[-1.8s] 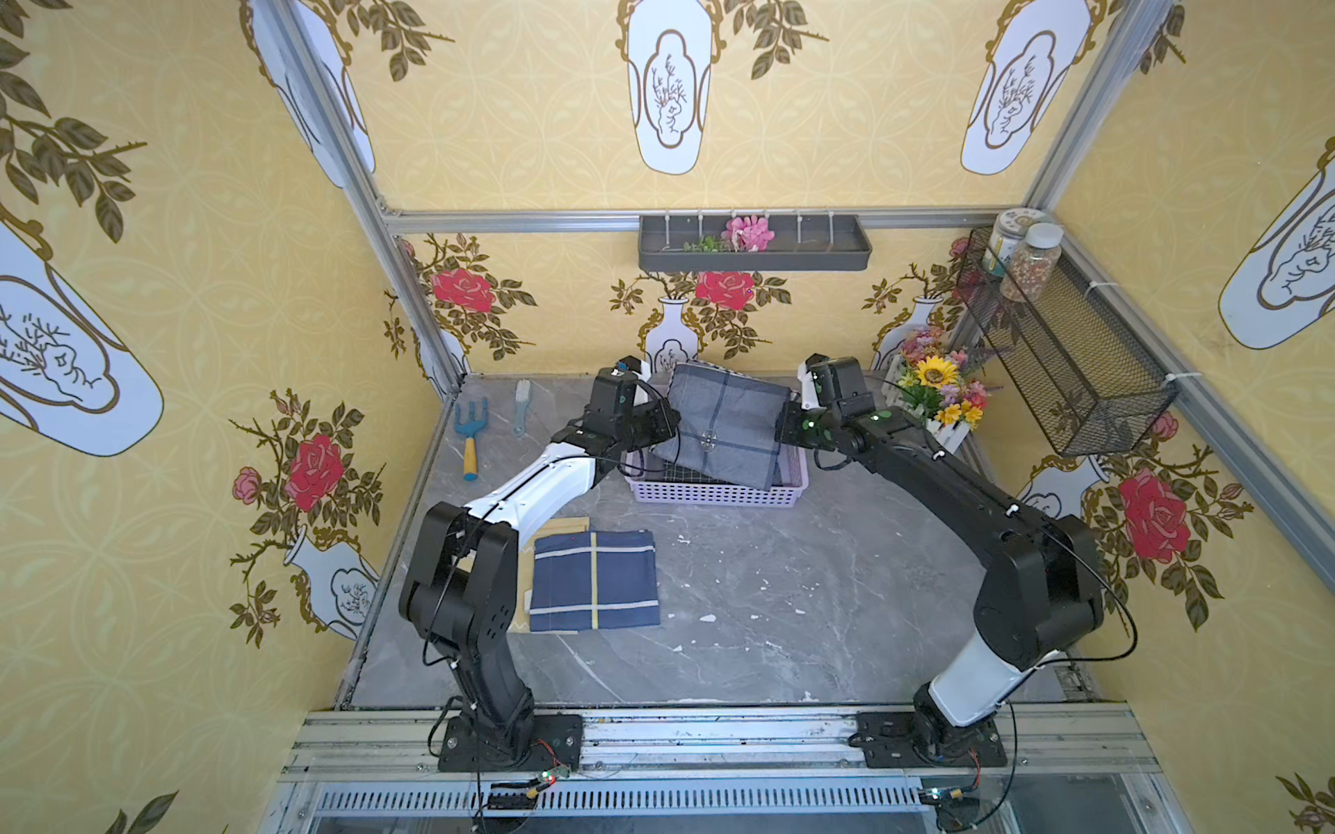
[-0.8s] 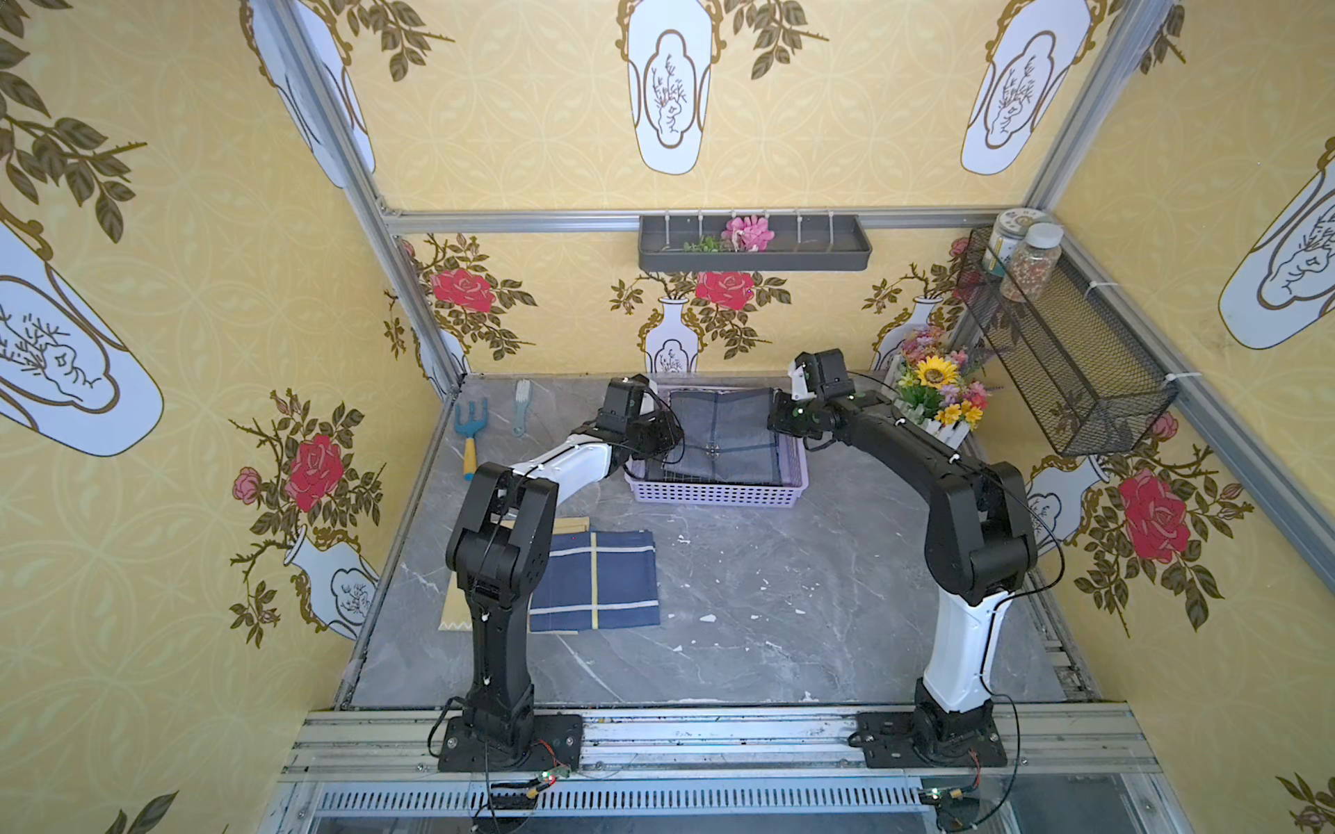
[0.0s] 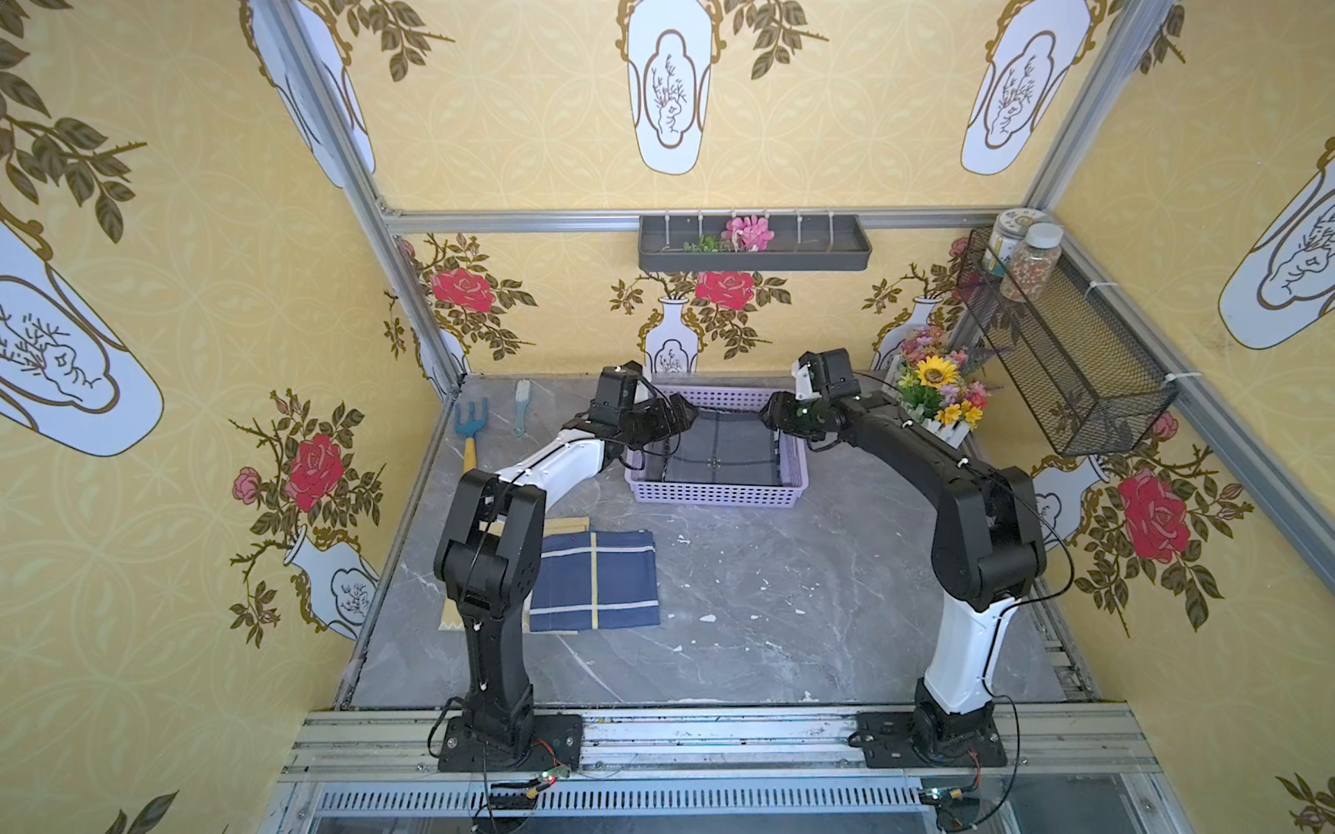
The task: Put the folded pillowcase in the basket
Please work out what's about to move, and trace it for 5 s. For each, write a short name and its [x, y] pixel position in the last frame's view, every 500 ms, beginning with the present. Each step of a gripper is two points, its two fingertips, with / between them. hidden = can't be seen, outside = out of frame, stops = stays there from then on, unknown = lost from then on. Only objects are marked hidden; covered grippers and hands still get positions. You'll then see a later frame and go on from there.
navy striped pillowcase: [594, 580] [594, 580] [594, 580] [594, 580] [603, 580] [649, 582] [693, 596] [722, 605] stops
beige zigzag pillowcase: [519, 575] [519, 575] [519, 575] [519, 575] [528, 575] [574, 577] [616, 585] [645, 590] stops
robot's left gripper: [660, 426]/[696, 410] [630, 446]/[670, 430] [591, 527]/[634, 506] [573, 569]/[614, 540] [580, 575]/[622, 547] [633, 580]/[677, 559] [695, 592]/[741, 576] [687, 582]/[734, 567] [646, 582]/[692, 566] [632, 591]/[673, 576] [647, 595]/[673, 587]
robot's right gripper: [761, 414]/[785, 422] [744, 440]/[783, 445] [719, 493]/[765, 493] [746, 485]/[792, 488] [777, 487]/[824, 492] [783, 508]/[831, 516] [778, 548]/[826, 557] [765, 578]/[806, 584] [765, 583]/[791, 587] [765, 584]/[781, 586] [769, 585]/[775, 586]

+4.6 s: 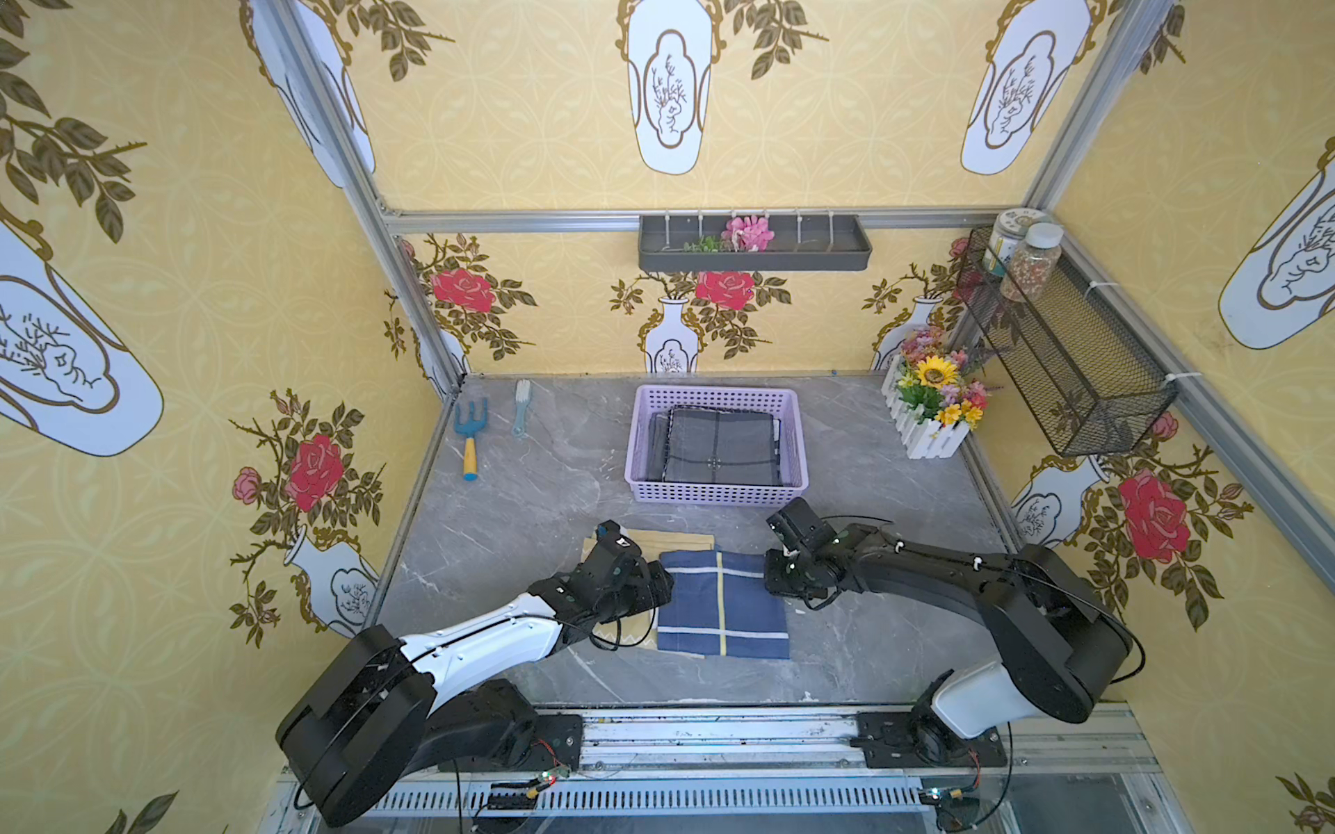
navy striped pillowcase: [722, 605] [723, 604] [723, 603] [724, 595] [724, 582] [730, 540] [734, 490] [726, 446] stops
robot's left gripper: [633, 594]/[672, 581] [651, 596]/[673, 589] [665, 598]/[673, 596] [668, 592]/[670, 591] [672, 567]/[674, 566] [680, 525]/[682, 524] [680, 476]/[682, 475] [671, 433]/[673, 433] [672, 428]/[674, 428] [670, 426]/[672, 426] [649, 422]/[683, 406]
robot's right gripper: [766, 583]/[779, 586] [769, 585]/[775, 586] [768, 583]/[772, 584] [770, 584]/[773, 584] [773, 562]/[776, 562] [778, 520]/[780, 520] [787, 473]/[789, 474] [776, 430]/[778, 430] [770, 418]/[772, 418] [764, 419]/[766, 419] [754, 415]/[780, 423]

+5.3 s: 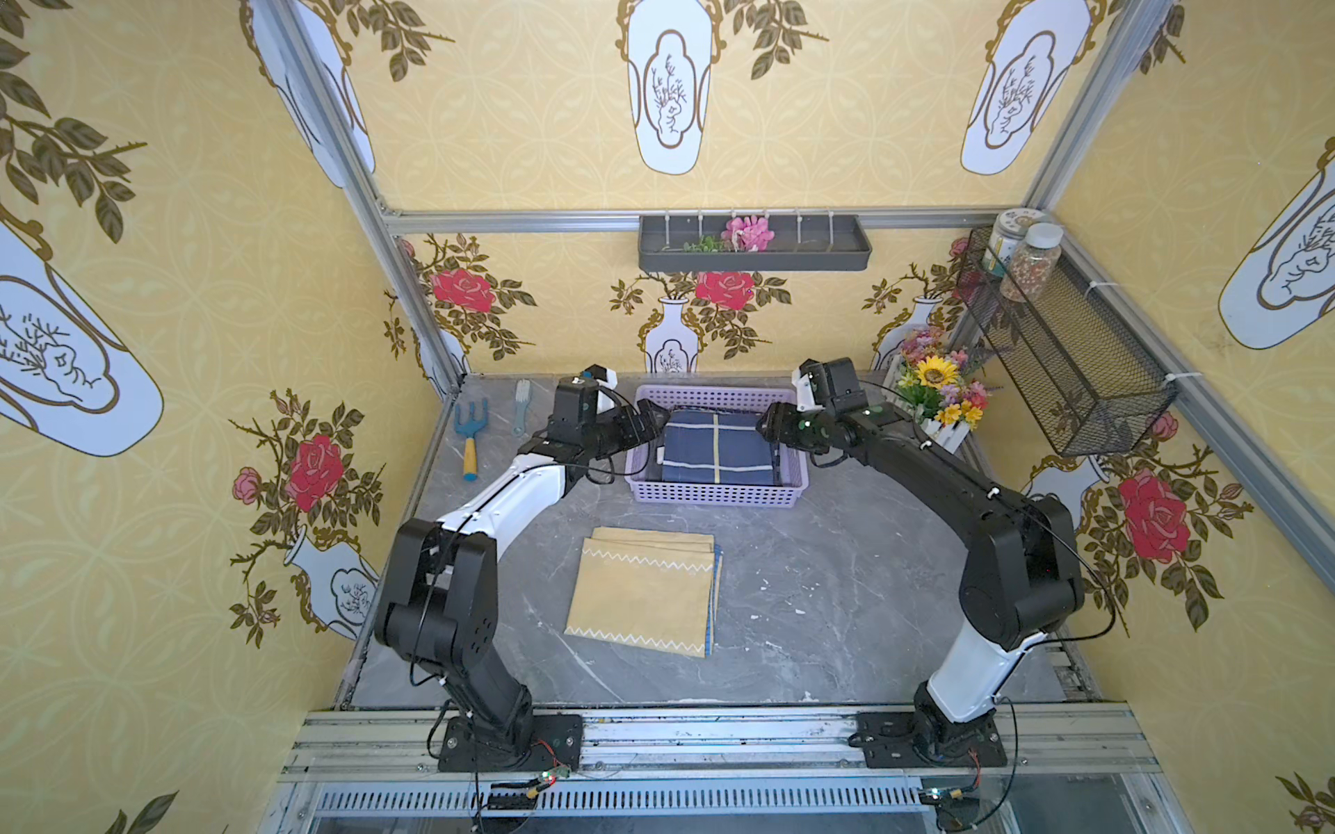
beige zigzag pillowcase: [645, 590] [645, 590] [645, 590] [661, 590] [686, 590] [694, 590] [701, 589] [702, 587] [703, 583] [707, 563] [718, 523]
robot's left gripper: [631, 429]/[668, 413] [589, 506]/[631, 486] [574, 560]/[617, 535] [576, 585]/[616, 559] [620, 590]/[654, 572] [636, 594]/[665, 578] [638, 593]/[663, 580] [643, 590]/[655, 584] [647, 587]/[650, 586] [651, 557]/[653, 555] [657, 521]/[660, 520]
robot's right gripper: [757, 426]/[786, 433] [741, 496]/[773, 498] [726, 541]/[759, 544] [728, 548]/[761, 550] [737, 565]/[771, 568] [745, 574]/[777, 578] [743, 573]/[769, 577] [752, 575]/[759, 576] [755, 575]/[759, 575] [759, 550]/[764, 550] [776, 514]/[781, 515]

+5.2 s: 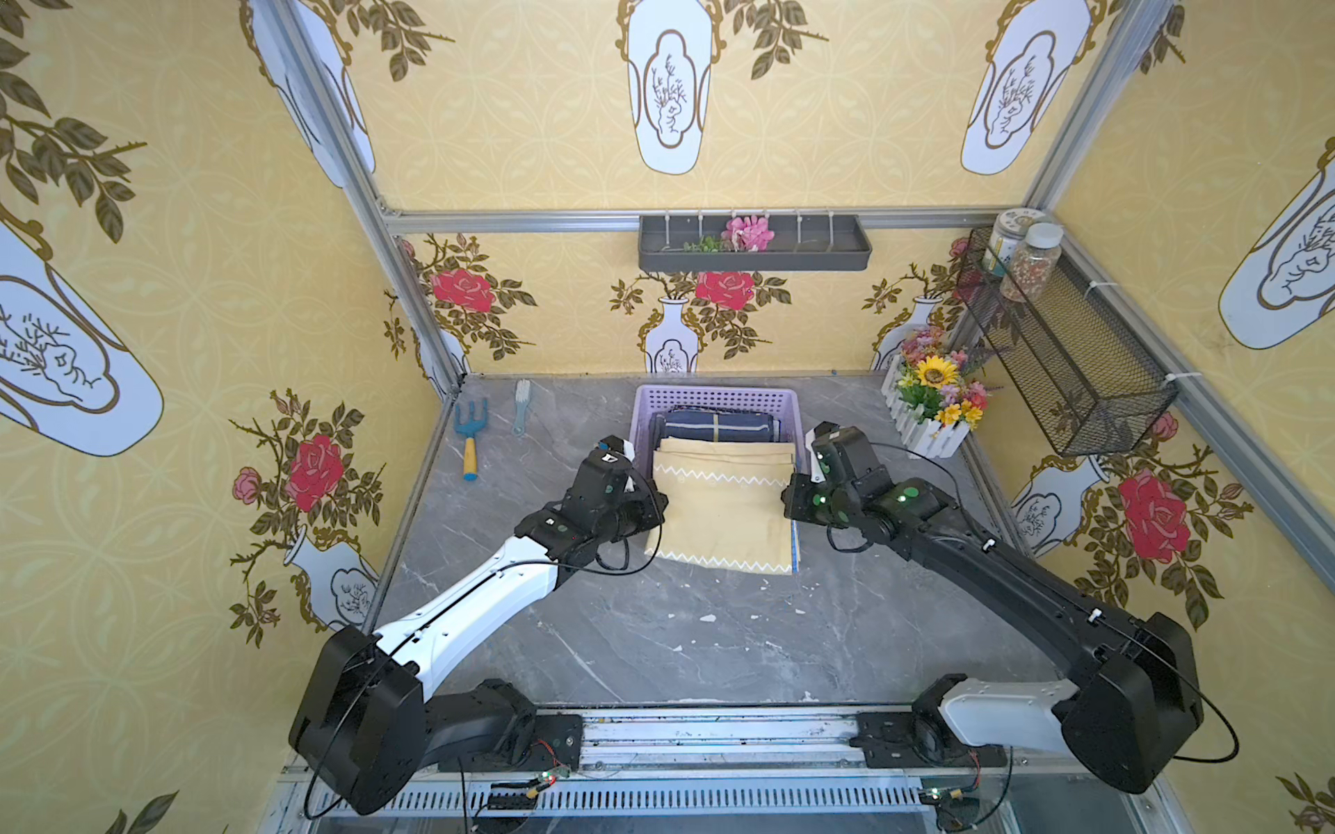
beige zigzag pillowcase: [724, 505] [724, 452] [715, 425] [715, 427] [715, 431] [715, 443] stops
robot's left gripper: [662, 500]/[665, 499] [663, 445]/[665, 444] [659, 418]/[661, 417] [663, 423]/[665, 422] [664, 425]/[666, 424] [645, 423]/[681, 405] [622, 425]/[661, 412] [581, 455]/[628, 456] [544, 473]/[599, 476] [483, 492]/[538, 479] [489, 520]/[538, 507]
robot's right gripper: [784, 495]/[788, 496] [780, 448]/[785, 448] [770, 416]/[774, 417] [768, 415]/[772, 416] [766, 420]/[770, 421] [758, 415]/[785, 423] [772, 422]/[813, 431] [814, 470]/[862, 463] [844, 472]/[897, 473] [843, 490]/[896, 489] [846, 491]/[899, 490]

